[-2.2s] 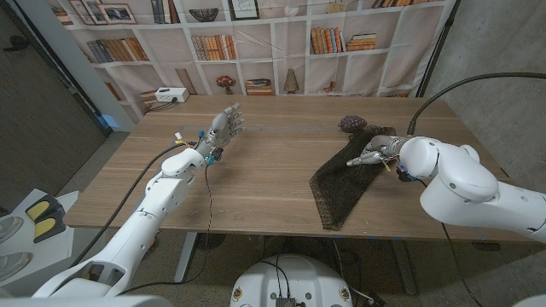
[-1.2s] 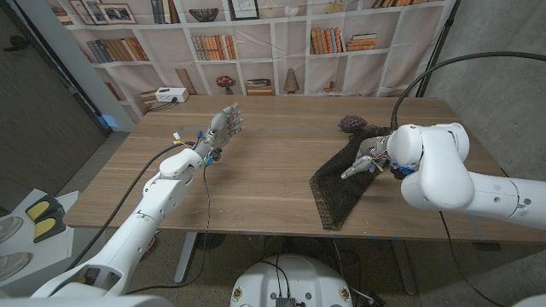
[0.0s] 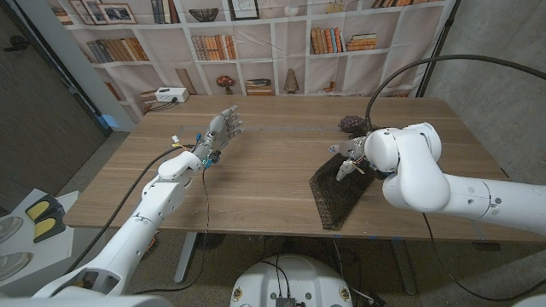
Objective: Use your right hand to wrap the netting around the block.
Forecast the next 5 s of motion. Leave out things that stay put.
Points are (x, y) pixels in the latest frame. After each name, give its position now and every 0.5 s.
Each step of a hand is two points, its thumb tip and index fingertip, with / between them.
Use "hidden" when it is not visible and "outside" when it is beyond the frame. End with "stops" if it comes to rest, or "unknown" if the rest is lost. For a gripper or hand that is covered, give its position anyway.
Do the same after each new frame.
black mesh netting: (348, 175) (348, 175) (348, 175) (348, 175) (351, 174) (354, 174) (350, 173) (343, 171) (340, 166) (342, 159) (342, 153)
right hand: (338, 179)/(329, 150) (332, 166)/(316, 134) (331, 170)/(314, 142) (336, 178)/(323, 159) (340, 182)/(332, 172) (340, 182)/(333, 176) (335, 182)/(330, 175) (328, 184)/(327, 176) (324, 177)/(326, 170) (325, 165)/(329, 160) (326, 155)/(331, 153)

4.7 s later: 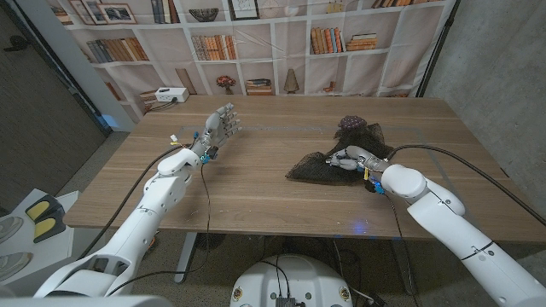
black mesh netting: (343, 157) (341, 150) (341, 143) (345, 139) (352, 136) (358, 134) (362, 136) stops
right hand: (327, 162)/(331, 158) (325, 150)/(331, 149) (332, 135)/(339, 136) (342, 124)/(350, 127) (355, 116)/(363, 120) (368, 110)/(375, 115) (377, 116)/(384, 119) (384, 121)/(390, 121) (376, 126)/(380, 115) (374, 122)/(380, 106) (372, 117)/(380, 97)

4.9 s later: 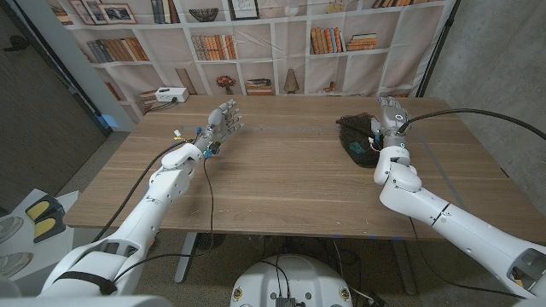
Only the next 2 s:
right hand: (373, 119)/(381, 98) (370, 106)/(378, 92) (371, 100)/(377, 87) (377, 102)/(383, 84) (379, 101)/(392, 84)

